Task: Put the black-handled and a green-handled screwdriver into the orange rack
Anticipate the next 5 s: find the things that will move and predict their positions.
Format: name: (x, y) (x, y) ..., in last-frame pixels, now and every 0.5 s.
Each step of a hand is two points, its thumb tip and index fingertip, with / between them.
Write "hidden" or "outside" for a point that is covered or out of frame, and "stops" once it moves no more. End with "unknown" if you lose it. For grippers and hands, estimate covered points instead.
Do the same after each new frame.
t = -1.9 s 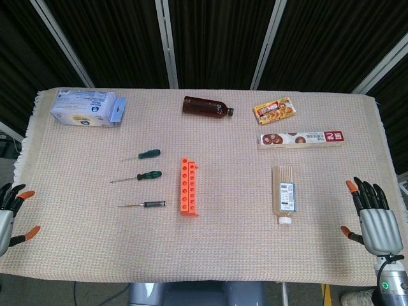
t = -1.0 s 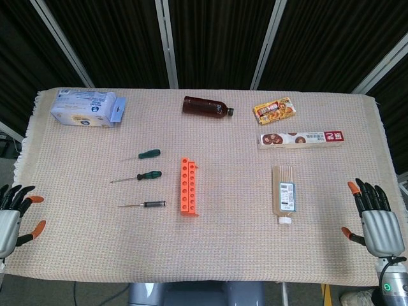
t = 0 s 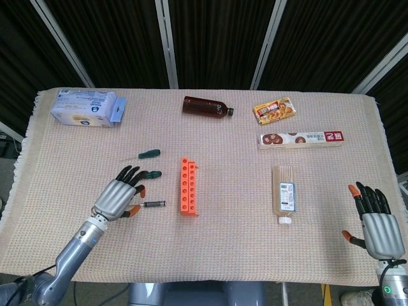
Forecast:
black-handled screwdriver: (148, 205) (148, 205) (148, 205) (148, 204) (152, 200) (157, 183) (171, 180) (177, 179) (179, 180) (181, 181) (183, 184)
left robot hand: (139, 207)/(143, 196) (156, 207)/(161, 196) (160, 208)/(164, 201) (160, 206)/(162, 200) (162, 203)/(164, 196) (159, 183)/(161, 175) (167, 176)/(170, 167) (173, 175)/(177, 167) (176, 177)/(179, 168) (179, 178)/(182, 169) (182, 181)/(185, 172)
right robot hand: (343, 231)/(349, 185) (344, 232)/(351, 187) (346, 234)/(354, 188) (348, 235)/(356, 189) (349, 235)/(357, 189) (348, 235)/(357, 189) (349, 235)/(357, 189) (352, 236)/(362, 190) stops

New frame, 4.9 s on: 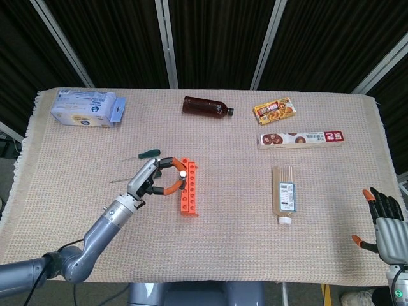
black-handled screwdriver: (182, 183) (184, 185) (185, 183) (187, 183) (187, 188) (186, 197) (186, 197) (186, 197) (186, 197) (184, 198) (182, 200)
left robot hand: (182, 180)/(185, 171) (183, 183)/(186, 174) (184, 180)/(187, 171) (185, 180)/(188, 172) (187, 187)/(190, 178) (185, 197)/(189, 189) (185, 197)/(188, 190) (186, 196)/(188, 189) (185, 197)/(187, 189) (183, 199)/(186, 191) (184, 201)/(181, 193)

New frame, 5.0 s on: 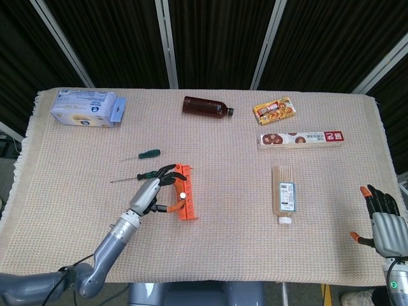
left robot hand: (184, 201)/(181, 193) (183, 204)/(179, 196) (180, 207)/(181, 181) (148, 183)/(151, 176) (138, 181)/(139, 175) (142, 181)/(141, 171) (151, 179)/(151, 167) (151, 179)/(153, 169) stops

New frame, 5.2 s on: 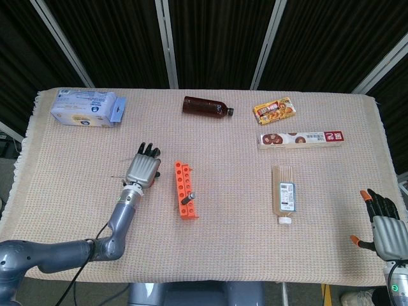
green-and-black-handled screwdriver: (142, 175) (150, 156) (164, 148) (176, 151) (178, 153) (178, 152) (178, 155) (177, 159) (175, 165) (175, 169) (176, 169)
left robot hand: (153, 179)/(154, 171) (160, 157)/(159, 146) (164, 147)/(162, 135) (175, 150)/(174, 138) (178, 152)/(178, 140) (178, 151)/(177, 139) (178, 153)/(177, 142) (176, 158)/(176, 147) (174, 165)/(174, 154) (174, 169)/(174, 159) (173, 170)/(175, 152)

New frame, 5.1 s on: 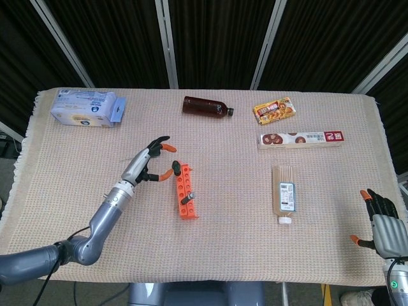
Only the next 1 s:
left robot hand: (172, 170)/(175, 150) (157, 161)/(154, 126) (105, 168)/(108, 150)
right robot hand: (351, 235)/(361, 191) (354, 233)/(365, 189) (355, 226)/(365, 180)

